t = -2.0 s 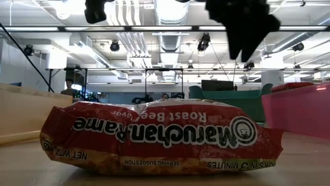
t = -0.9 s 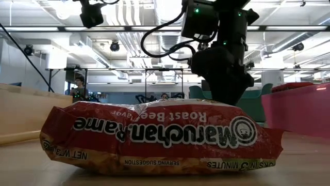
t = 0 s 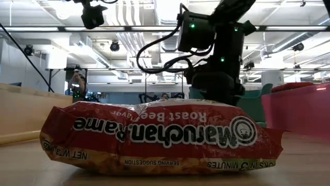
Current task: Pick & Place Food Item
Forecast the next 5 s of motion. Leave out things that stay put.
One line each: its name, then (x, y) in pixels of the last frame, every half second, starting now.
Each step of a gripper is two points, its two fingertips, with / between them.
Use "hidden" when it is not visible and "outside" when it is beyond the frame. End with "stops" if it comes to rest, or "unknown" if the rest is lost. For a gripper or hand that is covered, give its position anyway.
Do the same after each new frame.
dish brush with teal handle: hidden hidden hidden hidden (191, 78) (169, 34) (156, 12) (153, 6) (151, 3) (149, 2) (148, 1)
robot's left gripper: (107, 9)/outside (100, 14)/outside (93, 16)/outside (94, 18)/outside (102, 19)/outside (118, 16)/outside (133, 7)/outside (150, 5)/outside outside outside outside
robot's right gripper: (214, 132)/(220, 129) (213, 131)/(214, 130) (213, 130)/(214, 129) (208, 120)/(208, 120) (191, 79)/(192, 79) (164, 32)/(165, 33) (152, 10)/(153, 12) (150, 3)/(151, 5) outside/(150, 2) outside outside

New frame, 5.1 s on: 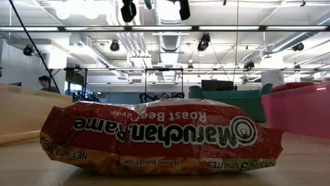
dish brush with teal handle: (147, 1) (137, 0) (122, 1) (79, 5) (38, 15) (15, 46) (10, 77) hidden hidden hidden hidden
beige plastic bin: (29, 113) (29, 113) (29, 113) (29, 113) (29, 113) (29, 113) (29, 113) (29, 99) (29, 91) (28, 102) (26, 110)
robot's left gripper: outside outside outside (95, 9)/(95, 8) (46, 17)/(47, 15) (3, 51)/(4, 50) outside outside outside outside outside
robot's right gripper: outside outside outside outside/(147, 2) outside/(148, 6) outside/(149, 10) stops

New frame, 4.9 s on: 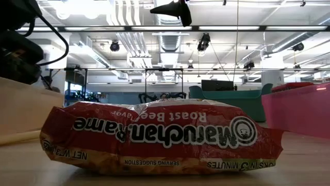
robot's left gripper: outside outside outside (47, 53)/(51, 37) (80, 48)/(82, 32) (83, 50)/(85, 33) (83, 50)/(84, 34) (82, 50)/(84, 34) (81, 50)/(82, 33) stops
robot's right gripper: outside/(150, 11) outside/(150, 11) outside/(150, 11) (154, 17)/(165, 38) (168, 52)/(184, 66) (176, 76)/(192, 80) (164, 84)/(177, 87) (149, 92)/(168, 99) (145, 100)/(162, 107) (144, 107)/(162, 115) (139, 109)/(155, 118)

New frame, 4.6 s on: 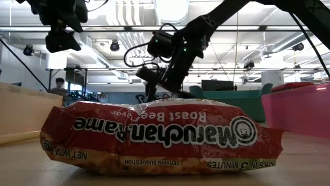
small white and yellow snack bag: hidden hidden hidden hidden (150, 99) (166, 73) (188, 58) (207, 58) (230, 67) (242, 80) (247, 85)
robot's right gripper: (145, 109)/(162, 117) (140, 109)/(154, 118) (146, 114)/(150, 116) (146, 109)/(146, 109) (150, 83)/(150, 83) (163, 53)/(163, 53) (190, 43)/(190, 44) (207, 41)/(207, 41) (231, 54)/(231, 54) (244, 67)/(245, 67) (247, 71)/(248, 70)

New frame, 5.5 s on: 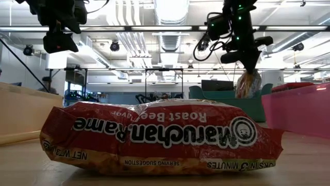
small white and yellow snack bag: (248, 87) (253, 93) (254, 97) (257, 100) (259, 102) stops
robot's left gripper: (78, 51)/(80, 34) (78, 51)/(80, 34) (78, 51)/(80, 34) (77, 51)/(80, 34) (77, 51)/(79, 34) (77, 51)/(79, 33) (77, 51)/(80, 33) (76, 52)/(79, 34) (74, 53)/(77, 35) (72, 54)/(75, 37) (72, 54)/(75, 37)
robot's right gripper: (251, 73)/(251, 73) (257, 82)/(257, 82) (256, 85)/(256, 85) (254, 87)/(257, 85) (251, 89)/(261, 84) (242, 84)/(252, 80) (199, 65)/(207, 68) (200, 94)/(205, 93) (205, 110)/(202, 108) (209, 127)/(205, 123) (212, 128)/(212, 127)

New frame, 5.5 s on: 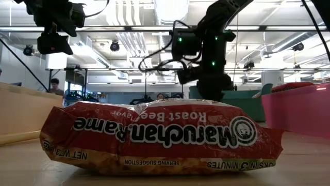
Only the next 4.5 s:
utensil with gray handle: hidden hidden hidden (138, 2) (137, 1) hidden hidden hidden (23, 41) (10, 50)
robot's left gripper: (72, 54)/(75, 37) (90, 44)/(93, 26) (121, 12)/outside (126, 7)/outside outside outside outside outside (63, 29)/(64, 28) (5, 57)/(6, 56)
robot's right gripper: (207, 120)/(207, 120) (168, 72)/(169, 73) (137, 9)/(138, 10) (136, 2)/(136, 4) outside outside outside (133, 3)/(140, 21) (148, 39)/(158, 51) (152, 46)/(162, 56)

